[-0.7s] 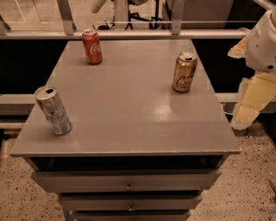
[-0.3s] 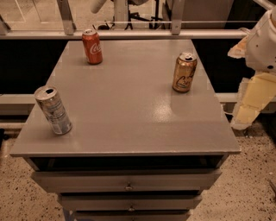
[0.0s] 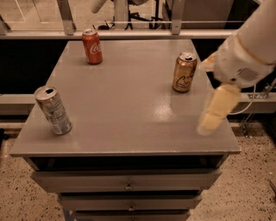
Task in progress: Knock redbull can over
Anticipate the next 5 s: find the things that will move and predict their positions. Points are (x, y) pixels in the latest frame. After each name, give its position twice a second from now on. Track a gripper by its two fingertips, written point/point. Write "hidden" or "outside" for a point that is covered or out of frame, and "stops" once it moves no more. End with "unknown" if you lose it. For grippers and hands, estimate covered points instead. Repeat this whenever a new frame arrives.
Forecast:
silver and blue Red Bull can: (53, 110) (53, 110) (53, 110) (53, 110) (53, 110) (53, 110) (73, 106) (103, 99) (133, 92) (147, 108) (146, 116)
robot gripper: (203, 131)/(200, 67) (149, 137)/(150, 77) (106, 139)/(110, 81) (67, 140)/(76, 81) (51, 133)/(61, 86) (45, 123)/(55, 93) (64, 115)/(73, 91) (96, 109)/(102, 84) (127, 103)/(132, 78) (141, 120)/(144, 93) (140, 129)/(143, 102)

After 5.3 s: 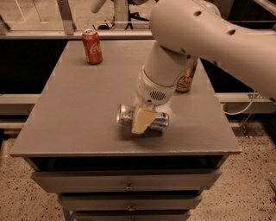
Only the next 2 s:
silver and blue Red Bull can: (143, 118) (135, 117) (132, 114) (132, 110) (132, 107)
robot gripper: (136, 132)/(138, 106) (136, 145)/(137, 93) (142, 147)/(143, 89) (152, 145)/(152, 88) (163, 142)/(161, 87)

